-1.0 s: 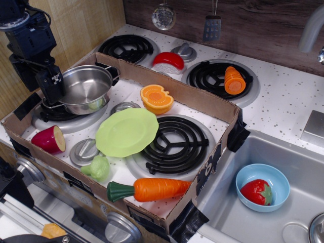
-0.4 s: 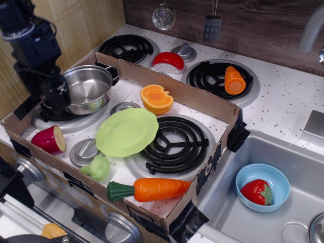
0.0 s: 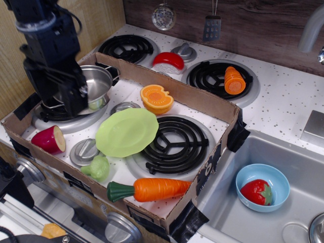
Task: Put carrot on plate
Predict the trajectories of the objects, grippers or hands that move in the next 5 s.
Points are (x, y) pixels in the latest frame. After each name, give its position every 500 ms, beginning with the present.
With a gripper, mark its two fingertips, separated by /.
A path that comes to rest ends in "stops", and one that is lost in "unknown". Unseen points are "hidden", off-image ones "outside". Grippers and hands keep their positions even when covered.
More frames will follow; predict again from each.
orange toy carrot with green top: (150, 190) (150, 190) (150, 190) (150, 190) (150, 190) (145, 176) (135, 149) (127, 108) (130, 113) (130, 120) (125, 129)
black robot gripper: (46, 100)/(75, 115) (83, 139)/(118, 155) (115, 165)/(152, 177) (127, 180)/(159, 193) (131, 192)/(159, 208) (124, 188)/(152, 202) (113, 164)/(143, 175) (107, 121)/(131, 133) (109, 126)/(132, 137) (111, 131)/(131, 144) (110, 127)/(135, 145)

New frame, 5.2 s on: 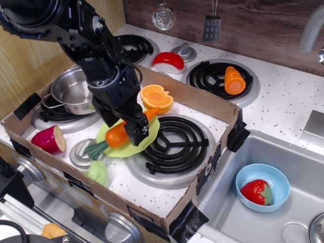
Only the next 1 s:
orange toy carrot with green top: (123, 133) (115, 134) (107, 134)
black robot gripper: (110, 125)/(137, 145) (103, 94)/(129, 121) (96, 64)/(121, 98)

